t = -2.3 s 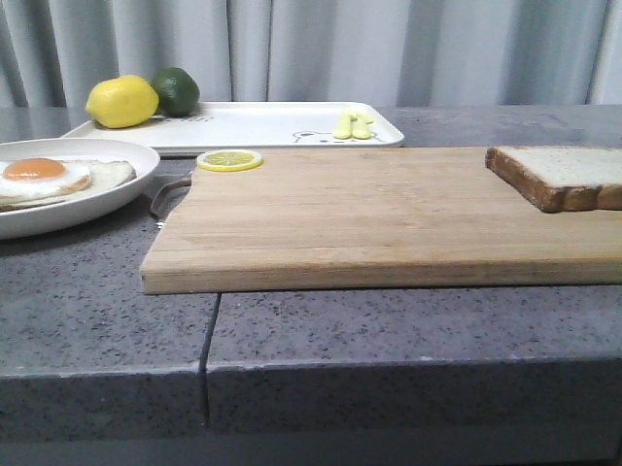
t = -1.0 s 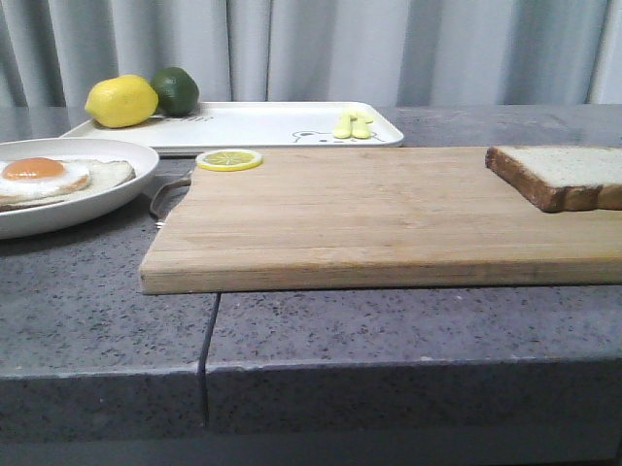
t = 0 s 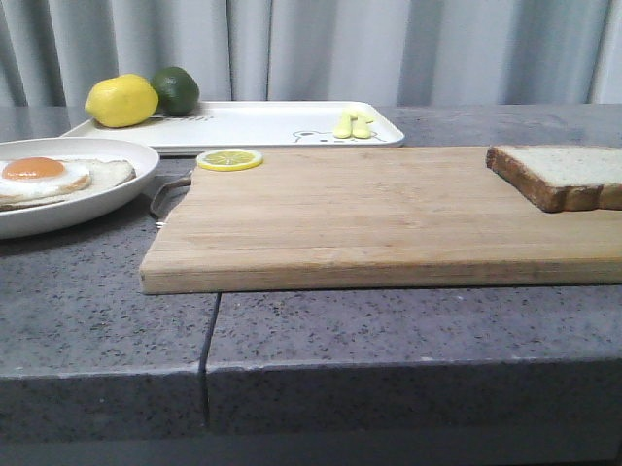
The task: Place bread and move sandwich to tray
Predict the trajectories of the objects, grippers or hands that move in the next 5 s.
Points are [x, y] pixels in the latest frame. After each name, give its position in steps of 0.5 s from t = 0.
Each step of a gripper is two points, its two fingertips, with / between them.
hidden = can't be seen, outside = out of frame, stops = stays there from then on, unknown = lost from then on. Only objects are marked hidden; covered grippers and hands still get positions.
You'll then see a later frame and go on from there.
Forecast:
bread slice with brown crust: [571, 178] [569, 177] [565, 177] [536, 162] [428, 96] [320, 30] [224, 30] [137, 76] [50, 121] [48, 132] [53, 145]
robot's right gripper: outside outside outside outside outside outside outside [126, 32]/[137, 45] [127, 81]/[137, 93] [122, 100]/[133, 111] [116, 96]/[152, 128]

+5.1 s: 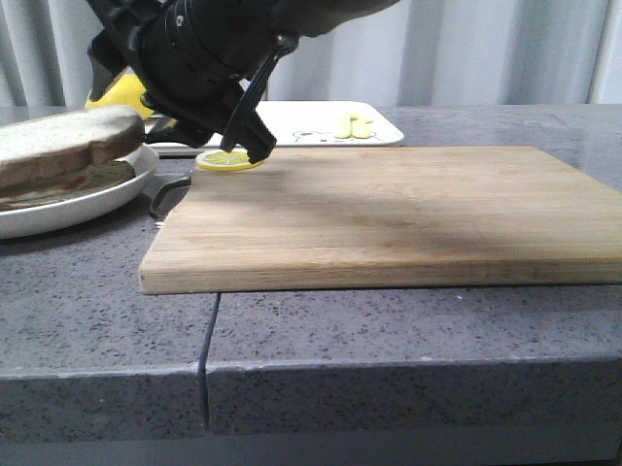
robot's right gripper: [116, 93]/[160, 132] [132, 92]/[180, 134] outside outside outside stops

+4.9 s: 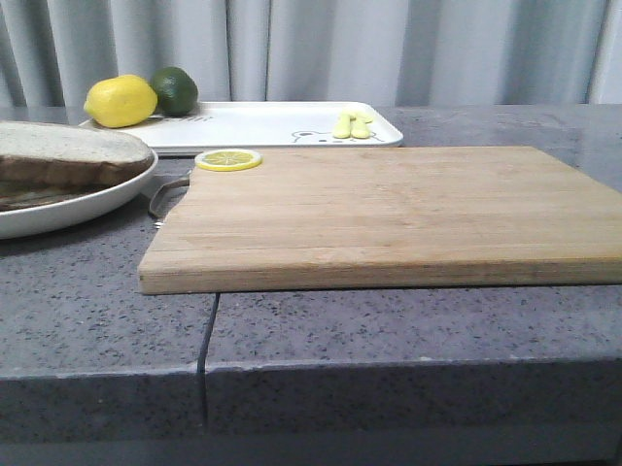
bread slice with brown crust: [60, 154] [60, 154] [60, 154] [62, 153] [64, 141] hidden hidden hidden [231, 41] [230, 80] [228, 97]
round white plate: [44, 187] [44, 187] [44, 187] [45, 187] [48, 177] [59, 80] [97, 17] [174, 37] [219, 67] [217, 104] [215, 120]
pale bread slice: [51, 187] [51, 187] [51, 187] [52, 187] [54, 178] hidden hidden hidden [222, 63] [220, 101] [218, 117]
robot's left gripper: outside outside outside outside outside outside outside [159, 5]/[160, 3] [194, 51]/[196, 50] [191, 91]/[192, 89] [189, 102]/[190, 101]

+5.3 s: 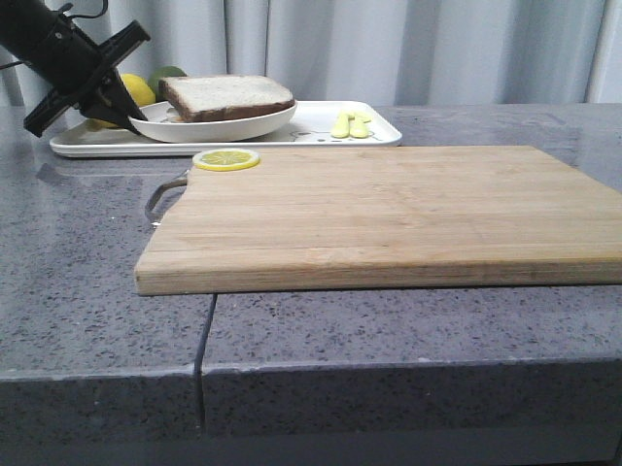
robot's left gripper: [188, 103]/[189, 102] [193, 103]/[195, 101] [182, 105]/[201, 88] [145, 26]/[168, 13] outside outside outside outside outside outside outside

